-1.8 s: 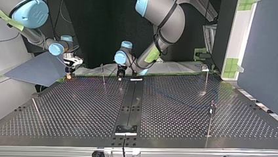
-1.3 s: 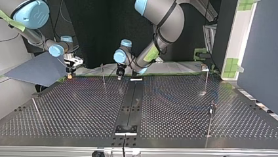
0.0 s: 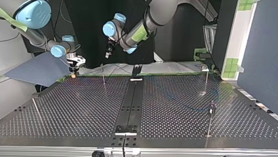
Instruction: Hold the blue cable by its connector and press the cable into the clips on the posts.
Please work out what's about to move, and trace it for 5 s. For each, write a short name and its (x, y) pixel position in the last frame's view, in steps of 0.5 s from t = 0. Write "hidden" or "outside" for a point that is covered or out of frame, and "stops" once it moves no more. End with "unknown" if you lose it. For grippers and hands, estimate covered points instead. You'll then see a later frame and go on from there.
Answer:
blue cable: (156, 85) (156, 84) (157, 83) (157, 83) (158, 83) (158, 82) (159, 82) (159, 82) stops
robot's left gripper: (109, 56) (104, 57) (103, 58) (105, 58) (104, 60) (105, 61) (103, 61) (105, 60) (106, 60) (103, 60) (97, 60)

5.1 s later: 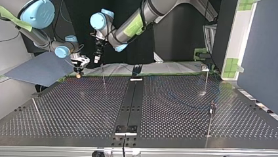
blue cable: (161, 81) (162, 81) (163, 81) (164, 81) (163, 81) (160, 82) (158, 84) (155, 86) (152, 87) stops
robot's left gripper: (97, 61) (105, 72) (108, 70) (110, 67) (115, 63) (122, 56) (129, 48) (135, 40) (144, 29) (145, 27) (145, 27)
robot's right gripper: (81, 75) (82, 75) (83, 75) (83, 75) (82, 74) (79, 76) (77, 77) (70, 78) (65, 82) stops

